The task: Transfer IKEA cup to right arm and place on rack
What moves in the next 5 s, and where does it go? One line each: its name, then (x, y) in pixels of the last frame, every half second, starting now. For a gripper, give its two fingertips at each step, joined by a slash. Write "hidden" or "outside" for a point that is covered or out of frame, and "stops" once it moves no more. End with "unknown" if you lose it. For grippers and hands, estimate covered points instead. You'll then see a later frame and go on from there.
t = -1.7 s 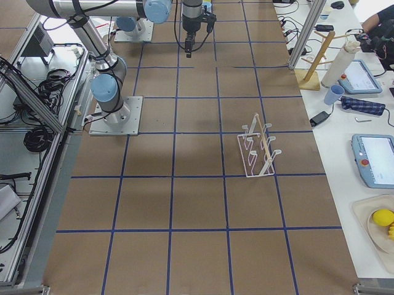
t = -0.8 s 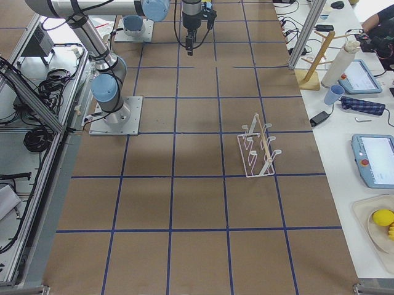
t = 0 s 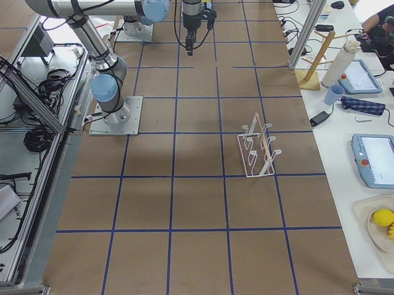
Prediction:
robot's right gripper: (194, 43)/(190, 56) (194, 43)/(190, 56) (193, 40)/(189, 53) (196, 15)/(193, 32) outside/(196, 9) outside/(202, 2) stops

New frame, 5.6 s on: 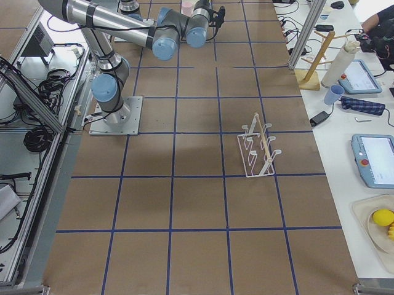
robot's left gripper: outside outside outside outside outside outside outside outside outside outside (204, 1)/outside
robot's right gripper: outside/(205, 3) outside/(204, 2) outside/(203, 1) outside outside outside outside outside outside outside/(207, 0) (211, 12)/(204, 26)

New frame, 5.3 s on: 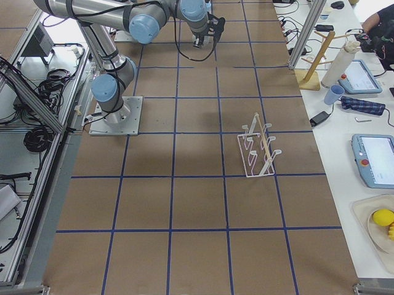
pale grey IKEA cup: (199, 41) (207, 68) (214, 95) (231, 110) (241, 118) (244, 123) (245, 126) (243, 128) (242, 131) stops
robot's left gripper: (209, 2)/(208, 3) outside/(213, 1) outside outside stops
robot's right gripper: (206, 31)/(202, 44) (206, 58)/(207, 70) (218, 84)/(219, 95) (234, 99)/(236, 110) (244, 107)/(246, 118) (246, 111)/(248, 122) (247, 115)/(249, 127) (245, 119)/(247, 129) (244, 122)/(246, 133) (243, 124)/(245, 135) (243, 121)/(246, 136)

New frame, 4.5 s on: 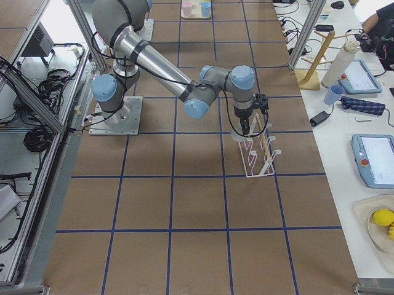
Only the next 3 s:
robot's right gripper: (243, 124)/(245, 135) (243, 121)/(246, 136) (238, 109)/(240, 125) (218, 79)/(216, 95) (209, 54)/(209, 67) (201, 41)/(200, 54) (195, 44)/(194, 56)

